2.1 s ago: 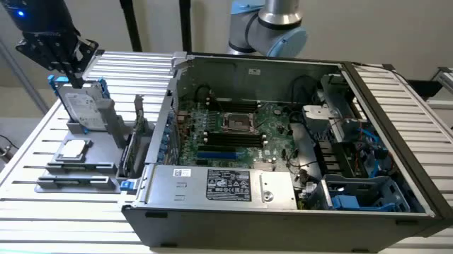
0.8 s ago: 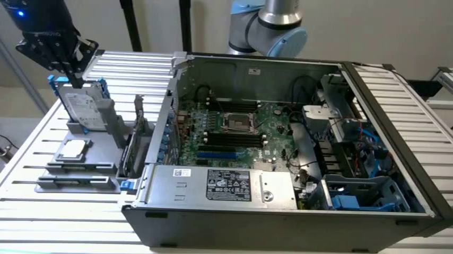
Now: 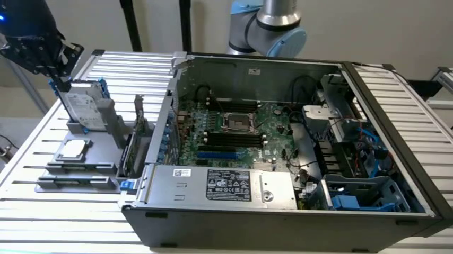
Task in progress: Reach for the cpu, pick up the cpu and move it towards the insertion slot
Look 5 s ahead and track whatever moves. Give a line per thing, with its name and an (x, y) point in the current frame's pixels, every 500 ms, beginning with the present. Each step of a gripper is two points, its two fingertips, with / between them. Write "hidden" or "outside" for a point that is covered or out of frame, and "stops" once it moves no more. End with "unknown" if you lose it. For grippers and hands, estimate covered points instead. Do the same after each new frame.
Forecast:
black two-finger gripper: (63, 91)/(68, 91) (53, 93)/(58, 93) (44, 96)/(49, 95) (40, 97)/(45, 97) (38, 97)/(45, 97) (33, 98)/(49, 98) (28, 99)/(55, 99) (24, 100)/(59, 101) (25, 104)/(60, 105) (28, 108)/(62, 109) (31, 111)/(65, 113)

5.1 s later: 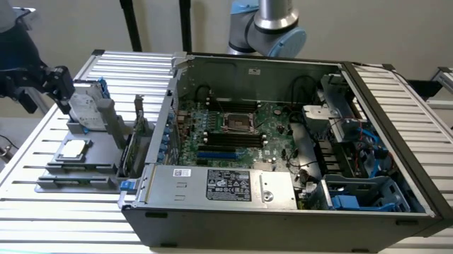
black two-finger gripper: (32, 112)/(65, 114) (34, 115)/(67, 117) (37, 119)/(69, 120) (39, 122)/(71, 123) (41, 125)/(72, 126) (43, 128)/(73, 129) (45, 132)/(75, 133) (47, 134)/(76, 136) (48, 137)/(78, 138) (50, 140)/(79, 140) (52, 143)/(80, 143)

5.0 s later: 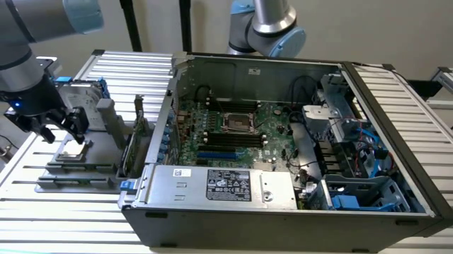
black two-finger gripper: (52, 143)/(80, 143) (54, 145)/(82, 145) (56, 146)/(83, 147) (57, 147)/(84, 148) (57, 149)/(84, 149) stops

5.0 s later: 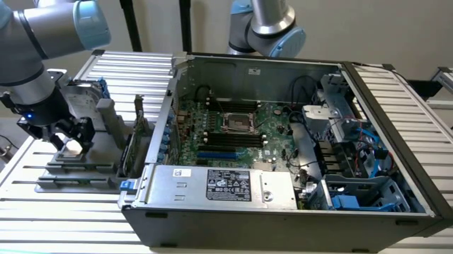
square silver CPU: (73, 149) (70, 145) (68, 142) (65, 138) (62, 133) (60, 126) (61, 119) (62, 112) (66, 103) (73, 94) (82, 87)
black two-finger gripper: (60, 150)/(84, 151) (59, 146)/(82, 148) (57, 143)/(80, 144) (55, 140)/(77, 141) (53, 135)/(75, 137) (50, 128)/(73, 130) (51, 121)/(74, 123) (52, 114)/(76, 115) (56, 105)/(81, 106) (61, 96)/(88, 98) (69, 88)/(97, 91)

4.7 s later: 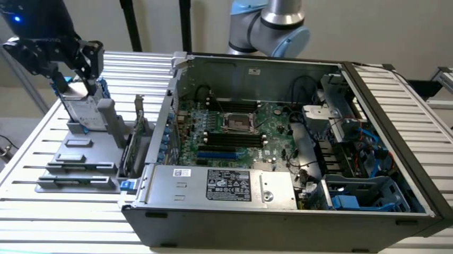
square silver CPU: (76, 90) (86, 84) (96, 80) (109, 79) (122, 78) (135, 77) (148, 76) (161, 76) (174, 75) (187, 74) (200, 74)
black two-finger gripper: (64, 92)/(91, 95) (73, 86)/(101, 88) (83, 80)/(112, 83) (95, 79)/(124, 82) (108, 79)/(137, 81) (121, 78)/(150, 80) (134, 78)/(163, 80) (147, 77)/(176, 79) (160, 77)/(189, 79) (173, 77)/(202, 79) (186, 77)/(215, 79)

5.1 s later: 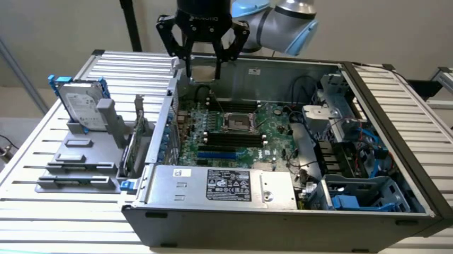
square silver CPU: (203, 74) (216, 74) (227, 72) (236, 70) (240, 66) (242, 61) (245, 58) (246, 57) stops
black two-finger gripper: (189, 77)/(217, 79) (202, 76)/(229, 79) (213, 75)/(240, 77) (222, 73)/(248, 75) (227, 68)/(253, 71) (230, 64)/(255, 66) (232, 62)/(257, 63) (234, 60)/(258, 61) stops

